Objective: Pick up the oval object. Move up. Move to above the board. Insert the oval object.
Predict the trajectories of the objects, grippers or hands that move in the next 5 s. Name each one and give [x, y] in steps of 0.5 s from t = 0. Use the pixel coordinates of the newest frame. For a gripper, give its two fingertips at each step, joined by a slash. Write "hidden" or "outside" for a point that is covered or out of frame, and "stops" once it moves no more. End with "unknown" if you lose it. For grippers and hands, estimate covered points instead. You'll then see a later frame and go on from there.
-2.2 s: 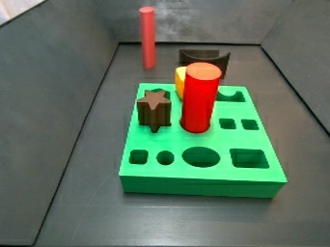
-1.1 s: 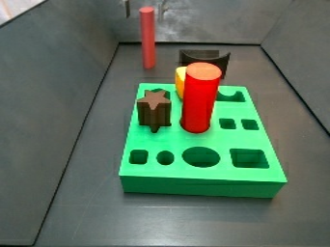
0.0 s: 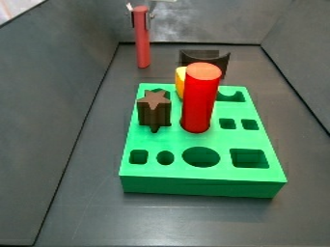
pinkish-red oval peg: [142, 37] [143, 36] [143, 21] [139, 13] hidden hidden hidden [145, 6] [155, 10] [159, 17] [164, 25]
gripper: [149, 29]/[136, 28] [150, 27]/[137, 26] [149, 8]/[135, 7] outside outside outside outside outside outside outside outside

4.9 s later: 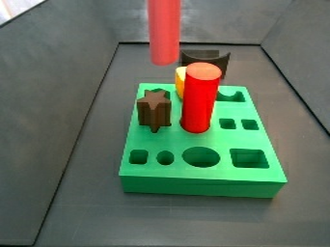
pinkish-red oval peg: [164, 25] [165, 27] [166, 26] [160, 28] [159, 32] [163, 45] [171, 58] [173, 67] [181, 86] [194, 98] [208, 105]
gripper: outside outside outside outside outside [157, 18]/[163, 10] [166, 48]/[169, 37] [166, 64]/[168, 48] [175, 87]/[173, 69] [195, 92]/[187, 75] [211, 106]/[201, 88]

